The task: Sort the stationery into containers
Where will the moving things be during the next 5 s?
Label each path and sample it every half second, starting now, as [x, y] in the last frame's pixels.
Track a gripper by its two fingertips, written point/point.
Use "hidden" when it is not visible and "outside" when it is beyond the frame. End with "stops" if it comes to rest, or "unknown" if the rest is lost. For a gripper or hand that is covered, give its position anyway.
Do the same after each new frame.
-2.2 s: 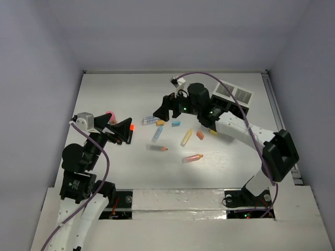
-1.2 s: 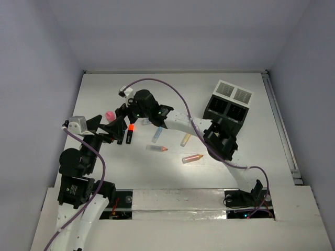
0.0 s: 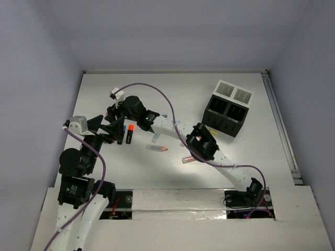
pink-capped bottle: [110, 117] [108, 114] [135, 89] [201, 76] [229, 82] [227, 88] [225, 89] [224, 89] hidden hidden hidden
robot's left gripper: [103, 114]/[124, 116] [103, 114]/[124, 116] [103, 114]/[124, 116] [106, 114]/[126, 116] [109, 113]/[129, 115] [115, 113]/[134, 115] [124, 116]/[142, 116] [144, 110]/[158, 114] [147, 116]/[158, 121] [146, 114]/[155, 118] [147, 115]/[154, 119]
robot's right gripper: [105, 119]/[111, 112] [103, 111]/[109, 107] [133, 81]/[141, 77] [212, 61]/[221, 62] [232, 68]/[241, 69] [227, 75]/[235, 77] [222, 78]/[236, 80] [221, 73]/[226, 73] [216, 79]/[221, 79] [214, 80]/[219, 80] [214, 80]/[218, 80]

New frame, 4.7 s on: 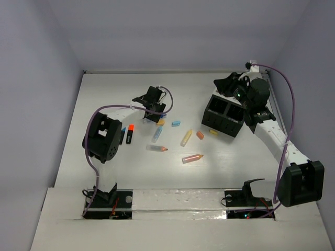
clear bottle with blue cap: [155, 119] [147, 114] [148, 102] [158, 100] [165, 104] [166, 104] [173, 100] [206, 81] [230, 79] [241, 92] [245, 97]
robot's left gripper: [146, 114]/[155, 119] [145, 115]/[149, 117] [145, 106]/[150, 107] [157, 99]/[161, 101] [163, 107]/[167, 109] [164, 107]/[168, 108] [160, 105]/[172, 110] [159, 106]/[174, 116] [146, 121]/[162, 131] [144, 121]/[160, 129] [140, 120]/[157, 127]
robot's right gripper: [214, 80]/[218, 80] [212, 81]/[218, 81] [193, 91]/[202, 90] [170, 100]/[175, 97] [165, 100]/[171, 97] [162, 102]/[166, 101] [163, 102]/[165, 101] [187, 76]/[191, 76] [244, 73]/[250, 75] [249, 87]/[255, 89] [241, 88]/[255, 94]

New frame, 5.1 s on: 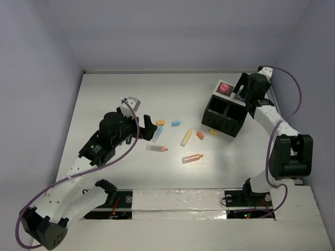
black highlighter with orange cap: [130, 134] [130, 134] [130, 134] [130, 134] [129, 134] [133, 129] [143, 122] [149, 121] [150, 121] [153, 112] [207, 90]
robot's left gripper: [139, 120]/[157, 126] [123, 125]/[138, 125] [125, 135]/[134, 135] [127, 136]/[135, 135] [127, 136]/[132, 135] [131, 133]/[135, 132] [143, 120]/[147, 120] [149, 122]/[152, 123] [149, 122]/[153, 123] [143, 120]/[159, 125] [136, 119]/[154, 123]
robot's right gripper: [239, 86]/[254, 92] [208, 86]/[211, 86] [192, 95]/[194, 95] [191, 94]/[193, 94] [190, 94]/[192, 94] [179, 99]/[189, 97] [160, 112]/[169, 109] [148, 114]/[156, 112] [150, 113]/[151, 113] [153, 104]/[154, 104] [212, 79]/[214, 79]

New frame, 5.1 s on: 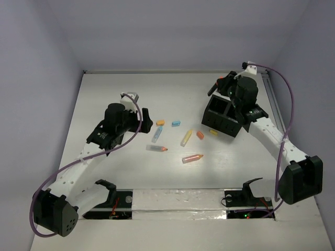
black highlighter with orange cap: [215, 87] [222, 105] [219, 111] [219, 111] [219, 111] hidden [219, 111] stops
black highlighter with blue cap: [121, 135] [121, 135] [121, 135] [121, 135] [126, 131] [139, 120] [145, 118] [147, 120] [156, 115] [210, 87] [220, 98]
robot's left gripper: [134, 119]/[152, 122] [118, 124]/[137, 124] [109, 130]/[124, 127] [115, 139]/[127, 137] [122, 137]/[126, 136] [139, 122]/[143, 122] [144, 122]/[148, 122] [147, 123]/[151, 124] [144, 122]/[155, 125] [143, 120]/[154, 124] [142, 120]/[150, 122]
robot's right gripper: [217, 79]/[220, 80] [224, 92]/[227, 92] [217, 94]/[230, 96] [214, 94]/[226, 96] [211, 95]/[221, 97] [169, 108]/[178, 106] [149, 111]/[157, 110] [145, 114]/[147, 113] [149, 109]/[150, 109] [209, 78]/[211, 79] [223, 87]/[226, 88]

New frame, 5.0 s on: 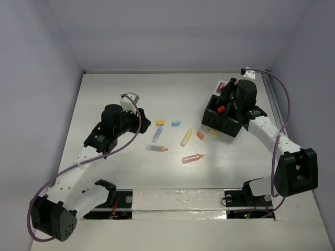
black highlighter with blue cap: [221, 99] [220, 108] hidden hidden hidden hidden hidden hidden [219, 109] [219, 109] hidden
light blue pencil-shaped marker: [157, 134] [157, 134] hidden hidden hidden hidden hidden [165, 115] [165, 116] [164, 115] [171, 105]
robot's left gripper: [142, 120]/[150, 122] [143, 124]/[151, 126] [148, 134]/[157, 136] [150, 134]/[159, 137] [151, 135]/[158, 138] [154, 138]/[157, 139] [159, 134]/[162, 135] [160, 123]/[164, 124] [161, 124]/[164, 125] [161, 124]/[168, 127] [161, 117]/[168, 120]
robot's right gripper: [223, 88]/[225, 89] [218, 92]/[228, 95] [209, 92]/[220, 94] [186, 102]/[195, 102] [185, 102]/[193, 102] [183, 103]/[191, 103] [180, 106]/[190, 105] [172, 112]/[180, 112] [163, 115]/[169, 115] [164, 114]/[165, 114] [170, 104]/[170, 104]

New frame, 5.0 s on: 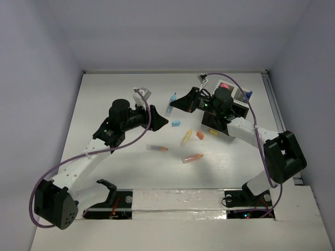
light blue pencil-shaped marker: [171, 105] [169, 109] [165, 111] [160, 110] [146, 104] [144, 104] [145, 105] stops
robot's left gripper: [161, 117]/[168, 121] [165, 118]/[170, 122] [166, 119]/[168, 121] [163, 120]/[165, 120] [145, 110]/[147, 110] [145, 111]/[148, 112] [146, 112]/[148, 112] [146, 112]/[148, 112] [146, 112]/[148, 112] [147, 112]/[149, 113] [149, 113]/[152, 114]
robot's right gripper: [170, 104]/[170, 104] [168, 108]/[168, 108] [164, 111]/[164, 110] [162, 112]/[162, 111] [172, 111]/[172, 111] [173, 121]/[183, 123] [170, 121]/[179, 125] [169, 118]/[176, 120] [167, 121]/[174, 122] [169, 121]/[172, 121] [172, 121]/[175, 122]

